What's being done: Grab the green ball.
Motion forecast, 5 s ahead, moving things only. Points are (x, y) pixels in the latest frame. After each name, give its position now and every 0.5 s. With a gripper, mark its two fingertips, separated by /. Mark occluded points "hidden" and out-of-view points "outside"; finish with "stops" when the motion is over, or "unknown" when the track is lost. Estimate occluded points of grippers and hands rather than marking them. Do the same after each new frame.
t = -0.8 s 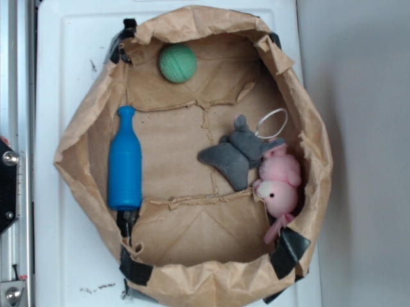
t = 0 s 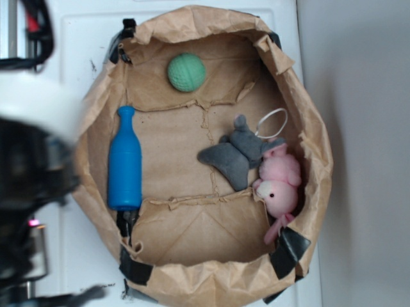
black robot gripper: outside outside (217, 179)/(157, 90) (215, 171)/(158, 94) (201, 147)/(148, 90) (201, 118)/(151, 68) (219, 97)/(169, 49) (225, 93)/(175, 46) (221, 97)/(173, 51) stops

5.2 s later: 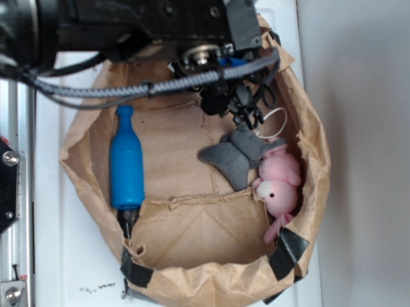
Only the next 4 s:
green ball: hidden hidden hidden hidden hidden hidden (202, 94) (215, 149) (168, 145)
black robot gripper: (221, 99)/(176, 51) (202, 107)/(163, 46) (202, 102)/(160, 45) (203, 101)/(160, 47) (196, 96)/(167, 54) (201, 104)/(178, 64) (215, 122)/(191, 75) (224, 175)/(211, 122) (170, 182)/(168, 118)

